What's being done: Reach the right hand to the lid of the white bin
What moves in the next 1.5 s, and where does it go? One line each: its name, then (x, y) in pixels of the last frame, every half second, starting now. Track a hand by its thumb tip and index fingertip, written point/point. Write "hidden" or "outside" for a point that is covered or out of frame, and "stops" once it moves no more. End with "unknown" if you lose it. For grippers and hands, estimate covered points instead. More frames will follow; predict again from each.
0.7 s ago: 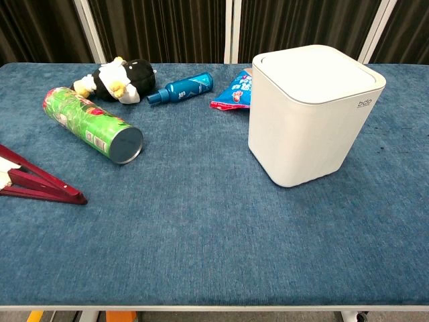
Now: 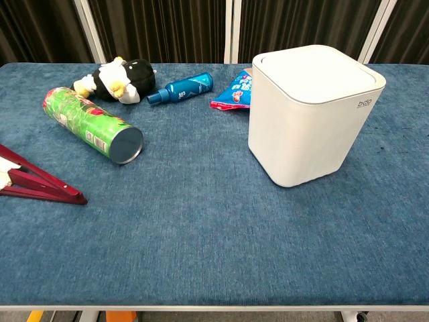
black and white robot hand: outside (428, 75)/(385, 40) (358, 115)/(321, 76) (367, 99)/(334, 57)

